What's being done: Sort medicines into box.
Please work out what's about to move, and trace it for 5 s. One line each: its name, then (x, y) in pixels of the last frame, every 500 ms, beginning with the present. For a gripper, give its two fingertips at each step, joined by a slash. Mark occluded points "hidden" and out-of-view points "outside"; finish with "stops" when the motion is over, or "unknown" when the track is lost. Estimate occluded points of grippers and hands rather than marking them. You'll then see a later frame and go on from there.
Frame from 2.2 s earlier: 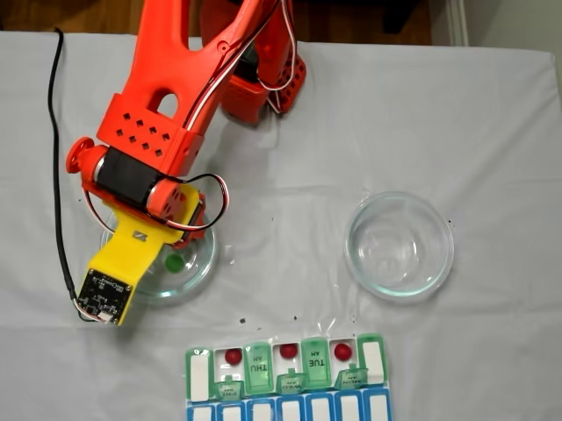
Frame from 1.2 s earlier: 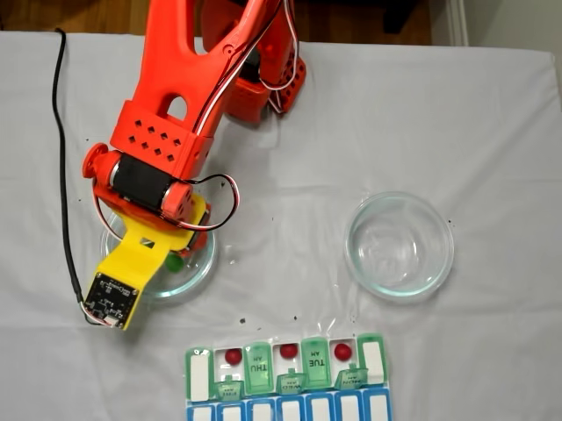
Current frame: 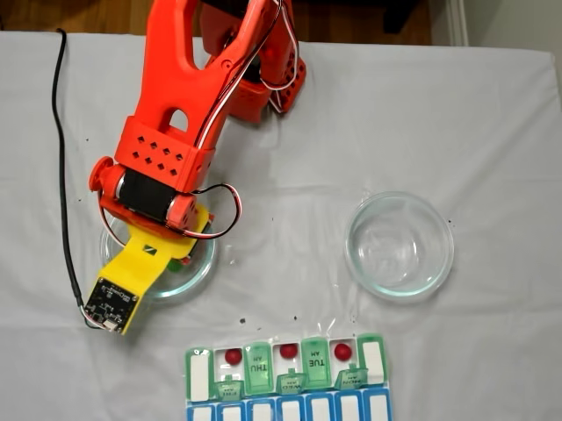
gripper: (177, 240)/(188, 245) (174, 237)/(183, 242) (156, 289)/(164, 297) (294, 322)/(303, 329) (332, 333)/(341, 342) (337, 337)/(344, 345) (339, 347)/(358, 366) (318, 318)/(332, 329) (224, 260)/(224, 260) (167, 243)/(167, 243) (159, 252)/(176, 264)

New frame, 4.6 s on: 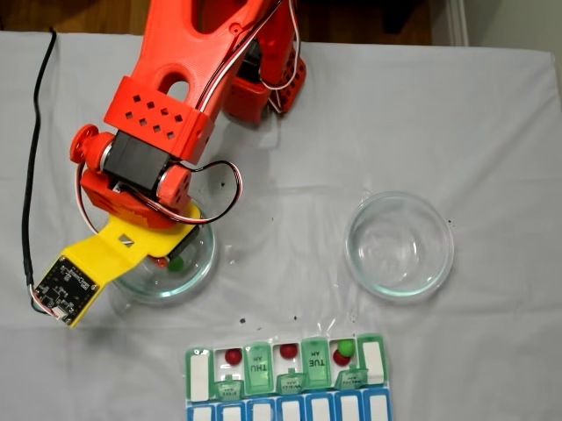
gripper: (163, 245)/(165, 246) (162, 251)/(180, 263) (170, 256)/(191, 272) (170, 259)/(191, 274) (172, 263)/(192, 277) (178, 262)/(198, 277) (182, 261)/(202, 275) (184, 262)/(203, 276) (185, 261)/(204, 276) (188, 264)/(204, 275) (190, 265)/(200, 272)

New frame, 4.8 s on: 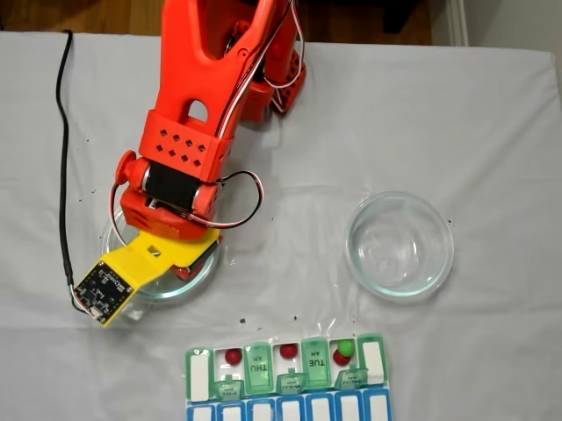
green pill: hidden hidden (168, 275) hidden hidden hidden hidden hidden (282, 367) stops
gripper: (190, 265)/(200, 273) (191, 262)/(200, 269) (173, 274)/(183, 282) (258, 319)/(267, 329) (283, 341)/(291, 351) (283, 350)/(290, 360) (284, 365)/(298, 384) (281, 340)/(287, 346) (218, 263)/(218, 263) (165, 235)/(166, 235) (157, 236)/(168, 245)

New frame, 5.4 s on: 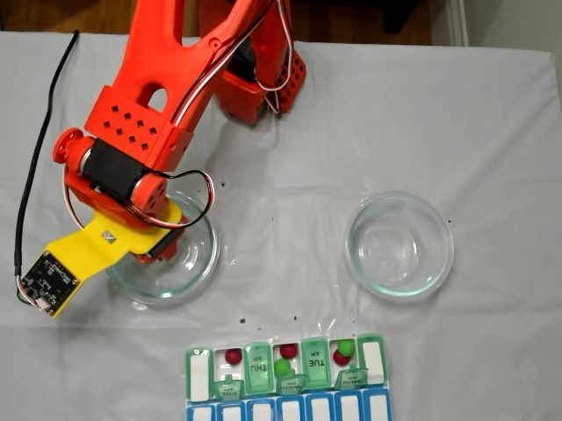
gripper: (150, 240)/(164, 252) (147, 241)/(163, 255) (145, 245)/(160, 259) (142, 250)/(158, 264) (149, 246)/(165, 260) (149, 245)/(165, 259) (147, 249)/(154, 255) (139, 260)/(146, 269) (188, 317)/(194, 327) (212, 332)/(217, 342) (209, 366)/(213, 377)

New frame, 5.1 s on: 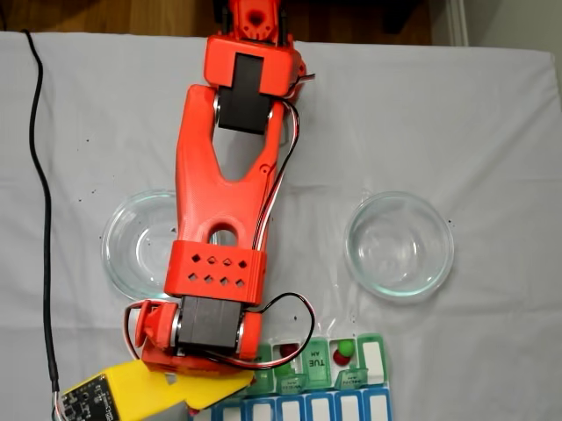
gripper: (212, 367)/(217, 378) (219, 347)/(224, 356) (225, 356)/(230, 366) (225, 373)/(230, 383) (225, 373)/(242, 405) (226, 345)/(230, 350) (286, 372)/(286, 372) (369, 401)/(369, 401) (357, 395)/(357, 395) (360, 375)/(361, 375) (356, 362)/(356, 362)

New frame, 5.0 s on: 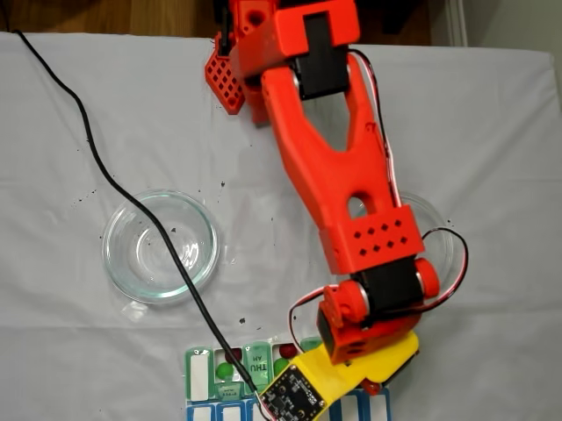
gripper: (356, 362)/(356, 362) (349, 350)/(349, 350) (341, 331)/(341, 331) (340, 354)/(340, 354) (319, 406)/(319, 406) (294, 395)/(294, 395) (298, 371)/(298, 371) (299, 354)/(299, 354) (290, 357)/(290, 357) (285, 339)/(285, 339) (283, 361)/(283, 361)

